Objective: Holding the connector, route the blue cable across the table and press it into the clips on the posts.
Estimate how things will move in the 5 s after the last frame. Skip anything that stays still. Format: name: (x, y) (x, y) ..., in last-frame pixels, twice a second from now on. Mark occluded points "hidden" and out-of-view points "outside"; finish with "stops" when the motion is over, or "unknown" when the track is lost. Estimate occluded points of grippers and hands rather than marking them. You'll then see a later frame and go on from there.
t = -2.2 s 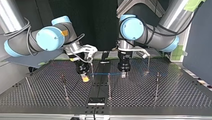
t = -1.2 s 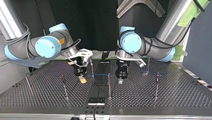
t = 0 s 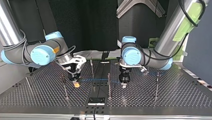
robot's left gripper: (123, 86) (123, 80) (120, 72) (114, 70) (102, 70) (91, 69) (93, 77) (97, 83) (98, 84) (98, 83) (99, 80)
robot's right gripper: (79, 82) (79, 82) (79, 82) (78, 82) (76, 83) stops

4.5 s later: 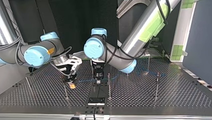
blue cable with connector: (123, 70) (123, 69) (122, 68) (122, 67) (122, 65) (122, 65) (122, 65) (121, 65) (121, 66) (120, 66) (119, 67)
robot's left gripper: (98, 83) (99, 80) (98, 73) (100, 68) (101, 63) (102, 53) (99, 57) (99, 59) (99, 62) (100, 70) (101, 71)
robot's right gripper: (75, 83) (76, 83) (78, 76) (78, 68) (79, 60) (79, 58) (79, 58) (78, 59) (76, 60) (74, 64) (71, 66)

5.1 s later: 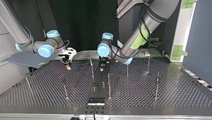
robot's left gripper: (102, 70) (99, 66) (99, 58) (93, 53) (87, 51) (83, 51) (82, 51) (76, 56) (81, 58) (81, 60) (82, 60)
robot's right gripper: (71, 66) (68, 65) (66, 65) (67, 65) (64, 65) stops

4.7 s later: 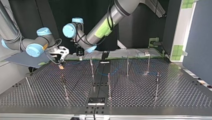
blue cable with connector: (116, 66) (116, 66) (116, 66) (116, 66) (116, 66) (116, 66) (115, 66) (114, 67) (113, 67) (111, 67) (109, 68)
robot's left gripper: (81, 59) (81, 59) (80, 57) (80, 60) (82, 63) (81, 63) (81, 64) (79, 65) (79, 67) (78, 69) (76, 73)
robot's right gripper: (63, 65) (63, 65) (63, 65) (63, 65) (64, 65) (64, 65) (65, 66) (63, 69) (58, 72) (54, 73) (49, 75)

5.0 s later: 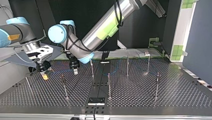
robot's left gripper: (76, 73) (74, 77) (73, 81) (75, 82) (76, 80) (75, 75) (72, 69) (71, 64) (66, 62) (71, 63) (72, 59)
robot's right gripper: (49, 75) (50, 75) (47, 79) (46, 79) stops

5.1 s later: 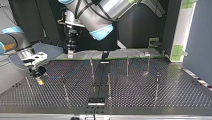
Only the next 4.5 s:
robot's left gripper: (70, 57) (63, 48) (68, 43) (78, 39) (84, 35) (89, 31) (94, 27) (99, 23) (103, 20) (103, 20)

